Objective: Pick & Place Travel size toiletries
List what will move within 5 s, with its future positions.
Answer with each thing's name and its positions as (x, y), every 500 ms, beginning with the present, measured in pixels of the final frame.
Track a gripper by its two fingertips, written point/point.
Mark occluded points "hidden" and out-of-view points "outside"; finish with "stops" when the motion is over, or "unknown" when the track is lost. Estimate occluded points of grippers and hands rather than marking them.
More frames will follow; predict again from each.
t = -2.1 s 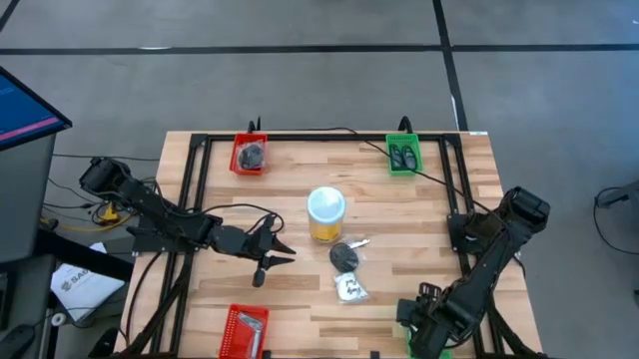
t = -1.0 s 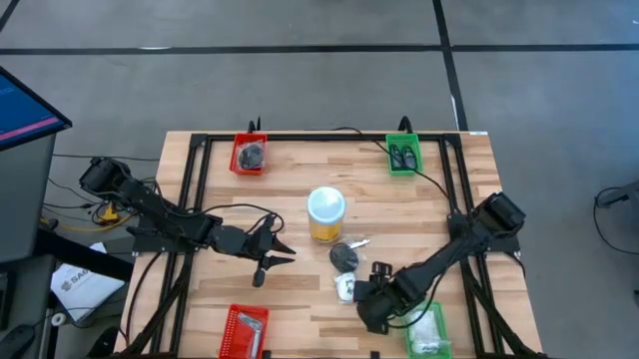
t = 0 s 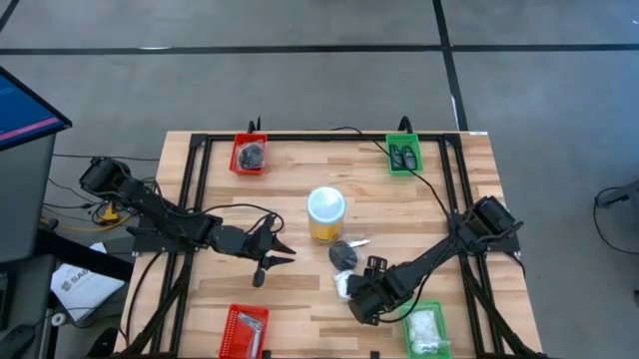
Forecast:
white plastic packet: (348, 285) (351, 282) (361, 284) (376, 288) (401, 305) (412, 314) (420, 321) (423, 325) stops
robot's right gripper: (361, 298)/(364, 283) (364, 290)/(365, 289) (371, 288)/(371, 288) (391, 299)/(391, 299) (417, 318)/(417, 318) (432, 334)/(432, 334) (436, 339)/(436, 339) (438, 342)/(438, 339) (436, 343)/(440, 328) (437, 345)/(442, 327) (433, 334)/(438, 318)

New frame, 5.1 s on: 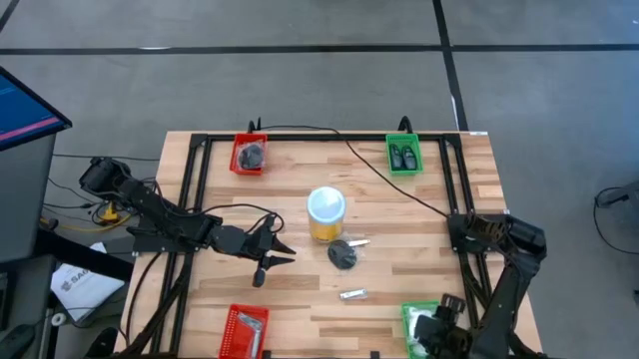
silver nail clipper: (352, 294) (352, 294) (352, 294) (352, 294) hidden hidden hidden hidden hidden (325, 277) (310, 256)
robot's right gripper: (428, 334)/(433, 317) (385, 339)/(385, 320) (363, 317)/(362, 302) (356, 301)/(356, 287) (350, 303)/(349, 290) (350, 301)/(349, 289) (349, 299)/(349, 292) (348, 298)/(348, 295) (342, 291)/(342, 288) (327, 281)/(326, 278) (308, 256)/(308, 252)

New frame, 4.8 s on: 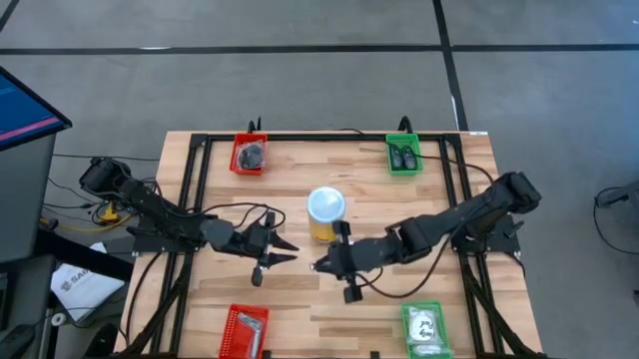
silver nail clipper: (316, 266) (302, 240) (297, 230) (296, 226) (296, 220) (296, 221) (296, 222) (296, 223) (290, 230) (270, 256) (253, 288)
robot's left gripper: (299, 250)/(298, 257) (298, 243)/(297, 251) (300, 232)/(299, 240) (300, 217)/(300, 234) (305, 213)/(305, 231) (312, 214)/(312, 230) (313, 222)/(313, 225) (313, 223)/(313, 226) (303, 232)/(303, 234) (280, 261)/(280, 264) (257, 296)/(256, 299)
robot's right gripper: (317, 268)/(317, 264) (301, 243)/(301, 239) (296, 234)/(296, 230) (294, 228)/(294, 224) (294, 225)/(294, 220) (294, 225)/(294, 221) (294, 226)/(295, 220) (297, 232)/(297, 219) (308, 233)/(308, 219) (319, 245)/(319, 232) (324, 250)/(324, 238)

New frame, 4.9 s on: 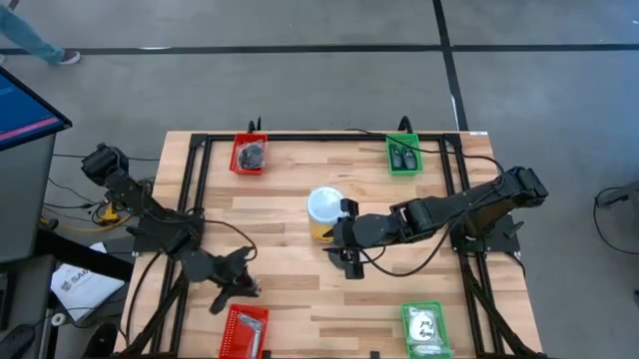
silver nail clipper: (254, 285) (249, 298) (245, 312) (244, 320) (244, 333) stops
robot's left gripper: (262, 291)/(260, 294) (249, 311)/(248, 314) (246, 321)/(244, 325) (246, 320)/(244, 326) (246, 320)/(243, 326) (254, 311)/(252, 317) (266, 296)/(265, 302) (268, 295)/(267, 300) (269, 295)/(267, 301) (269, 296)/(268, 301) (274, 289)/(273, 295)
robot's right gripper: (323, 249)/(323, 238) (327, 253)/(327, 241) (328, 253)/(327, 243) (330, 253)/(329, 242) (332, 254)/(332, 243) (352, 258)/(353, 248) (362, 257)/(363, 248) (368, 246)/(370, 238) stops

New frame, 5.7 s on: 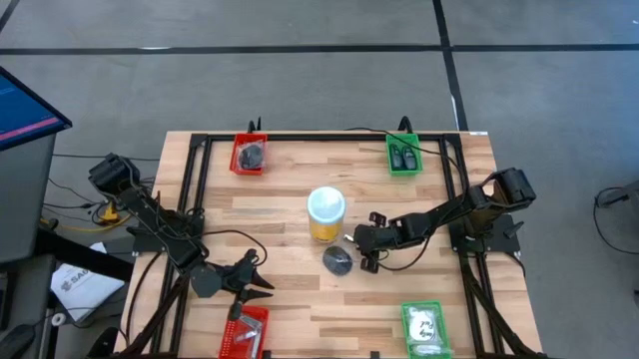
slim silver nail clipper: (354, 241) (354, 241) (350, 239) (345, 249) (339, 259) (335, 263) (332, 256) (327, 244) stops
robot's left gripper: (274, 289)/(273, 295) (274, 289)/(273, 295) (274, 289)/(273, 295) (274, 289)/(273, 295) (284, 277)/(283, 283) (295, 255)/(295, 261) (298, 241)/(298, 253) (303, 223)/(302, 241) (327, 228)/(328, 248) (328, 237)/(328, 242) (327, 242)/(327, 245)
robot's right gripper: (357, 249)/(358, 242) (357, 245)/(358, 239) (358, 244)/(358, 242) (361, 251)/(362, 249) (349, 268)/(349, 266) (338, 270)/(338, 267) (332, 263)/(332, 260) (328, 246)/(327, 244) stops

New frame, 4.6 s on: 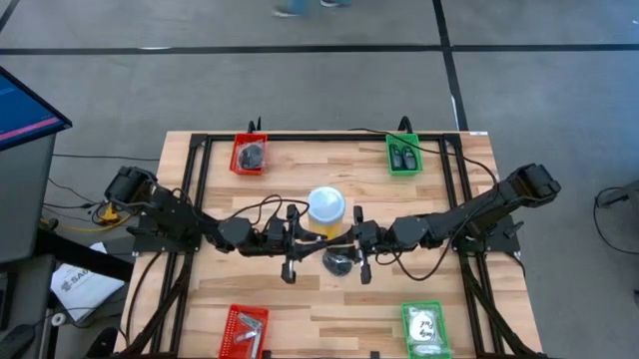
slim silver nail clipper: (326, 242) (323, 242) (323, 242) (320, 252) (302, 277) (270, 303) (253, 322) (247, 334) (242, 345) stops
robot's left gripper: (328, 238)/(328, 242) (326, 242)/(326, 245) (322, 243)/(322, 247) (322, 246)/(322, 249) (311, 269)/(310, 273) (275, 300)/(274, 304) (257, 328)/(256, 332) (250, 335)/(247, 341) (250, 335)/(247, 341) (261, 323)/(259, 330) (281, 298)/(280, 305)
robot's right gripper: (325, 246)/(325, 242) (325, 248)/(324, 244) (324, 246)/(324, 242) (325, 250)/(324, 240) (328, 258)/(327, 240) (331, 267)/(330, 249) (332, 268)/(331, 250) (333, 269)/(332, 251) (334, 269)/(333, 251) (347, 267)/(349, 252) (354, 267)/(359, 254)

